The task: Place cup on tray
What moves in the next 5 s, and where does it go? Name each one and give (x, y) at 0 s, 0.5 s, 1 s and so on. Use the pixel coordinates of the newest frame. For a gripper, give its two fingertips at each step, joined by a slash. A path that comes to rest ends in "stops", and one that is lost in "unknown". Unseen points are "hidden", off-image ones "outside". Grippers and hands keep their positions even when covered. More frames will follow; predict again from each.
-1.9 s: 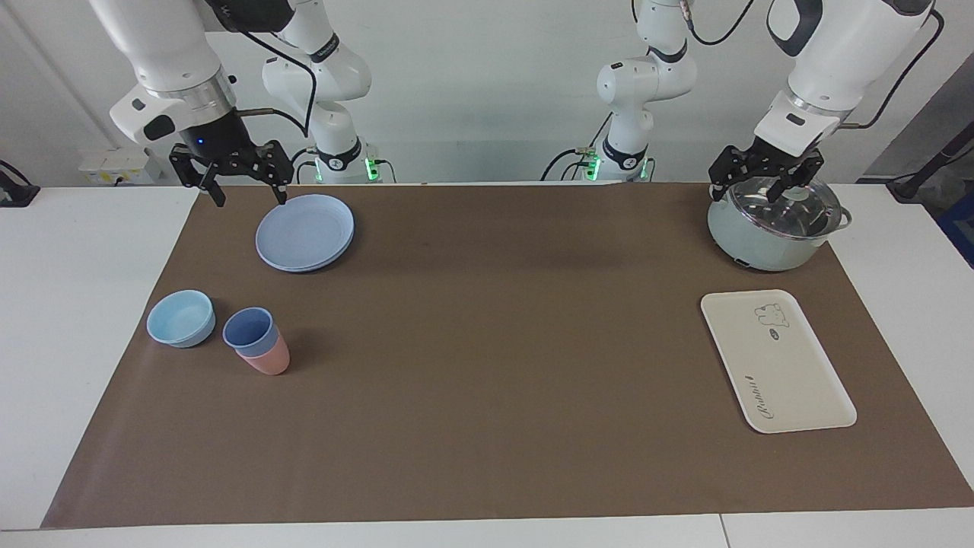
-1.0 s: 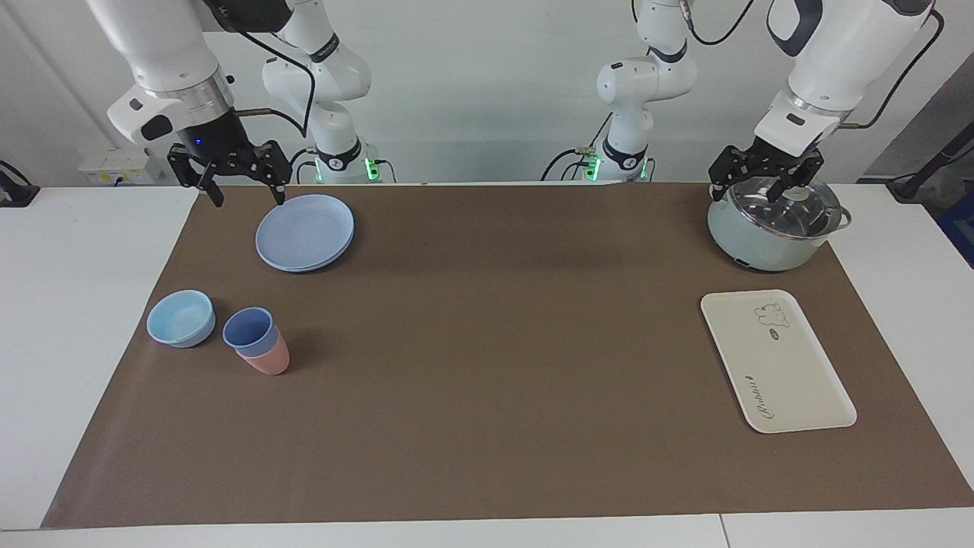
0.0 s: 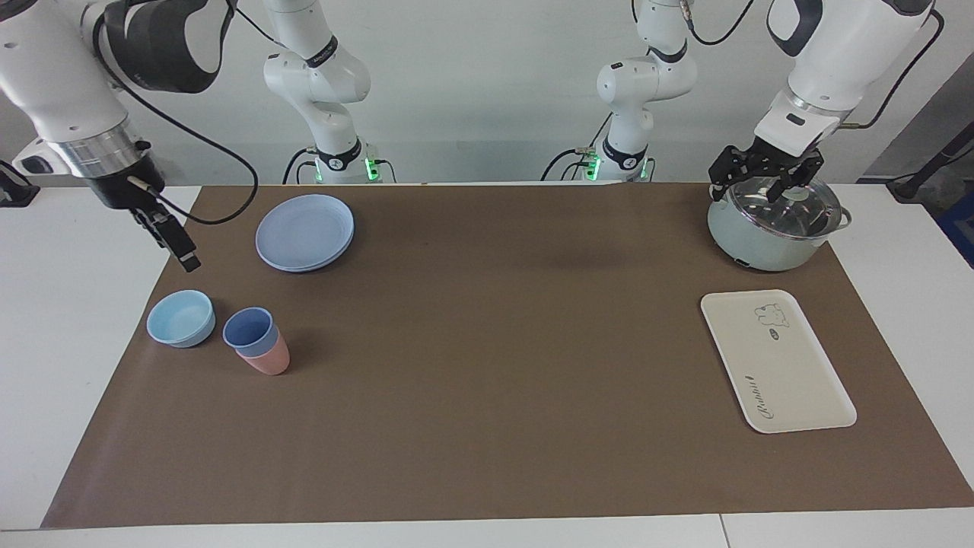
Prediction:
blue cup: (254, 338) (254, 338) (254, 338) (254, 338) (254, 338) (254, 338) (258, 335) (262, 339) (264, 323) (298, 306) (361, 276)
pink cup: (262, 349) (262, 349) (262, 349) (262, 349) (262, 349) (262, 349) (266, 346) (269, 349) (274, 336) (304, 322) (364, 292)
robot's right gripper: (168, 245)/(192, 267) (151, 287)/(153, 319) (155, 326)/(147, 361) (191, 350)/(179, 388) (230, 346)/(223, 382) (258, 338)/(251, 373) (272, 334)/(264, 369) (286, 338)/(277, 373) (292, 326)/(284, 358) (323, 309)/(319, 339) (380, 280)/(379, 312)

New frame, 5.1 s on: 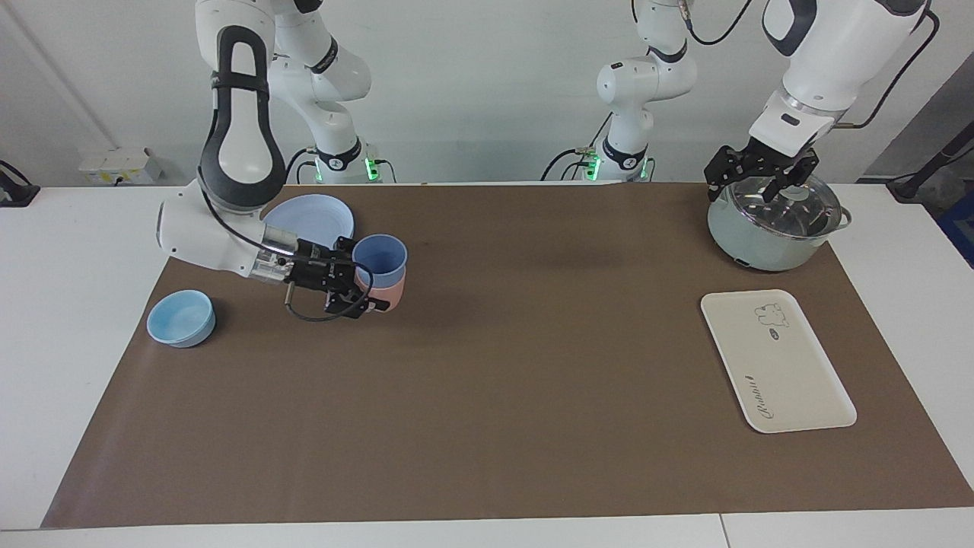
blue cup: (380, 266) (437, 239) (459, 209) (479, 207) (484, 207) (491, 201) (519, 197) (583, 204) (666, 237) (739, 300) (753, 311)
pink cup: (382, 283) (433, 257) (453, 231) (473, 228) (476, 228) (477, 228) (473, 229) (457, 236) (380, 275) (315, 308) (296, 328)
robot's left gripper: (713, 197)/(763, 197) (611, 200)/(650, 194) (518, 198)/(547, 195) (504, 187)/(528, 185) (488, 181)/(507, 182) (503, 190)/(506, 190) (535, 173)/(536, 173) (606, 183)/(607, 183) (687, 216)/(688, 216) (759, 284)/(761, 284) (776, 300)/(777, 299)
robot's right gripper: (393, 271)/(392, 304) (442, 249)/(443, 281) (458, 219)/(460, 250) (473, 219)/(475, 250) (476, 219)/(478, 250) (475, 220)/(477, 251) (475, 221)/(478, 251) (463, 229)/(463, 260) (390, 270)/(379, 303) (329, 302)/(316, 335) (310, 322)/(297, 352)

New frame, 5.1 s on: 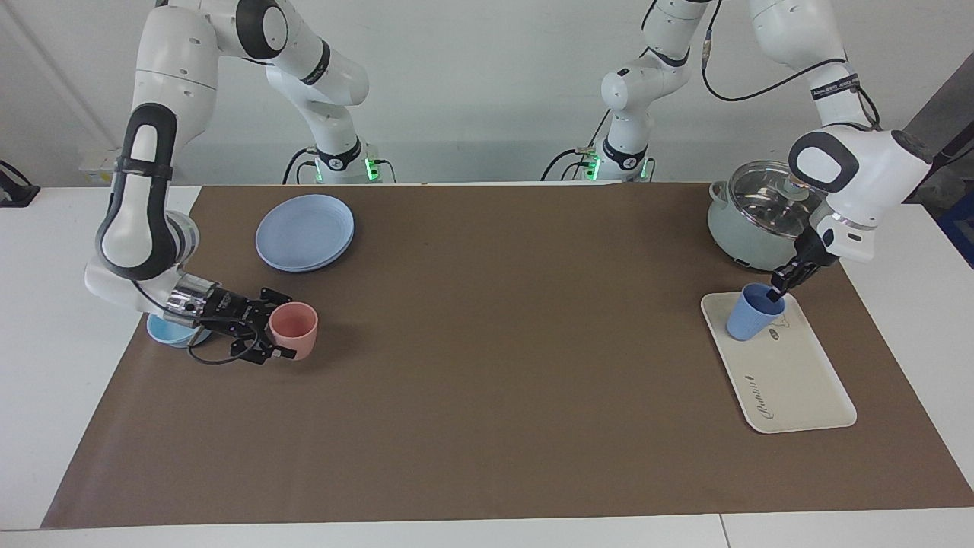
pink cup: (294, 330) (299, 334) (315, 339) stops
robot's left gripper: (775, 299)/(776, 299) (773, 302)/(788, 296) (772, 275)/(807, 271) (694, 230)/(740, 235) (660, 216)/(707, 221) (690, 202)/(740, 207) (695, 197)/(746, 202) (719, 203)/(770, 204) (722, 201)/(773, 202) stops
robot's right gripper: (310, 324)/(298, 354) (319, 329)/(307, 359) (333, 332)/(322, 361) (339, 331)/(326, 365) (299, 328)/(287, 360) (249, 308)/(260, 333) (254, 277)/(293, 292) (258, 238)/(309, 241) (228, 207)/(284, 211) (229, 206)/(285, 209) (236, 206)/(292, 207)

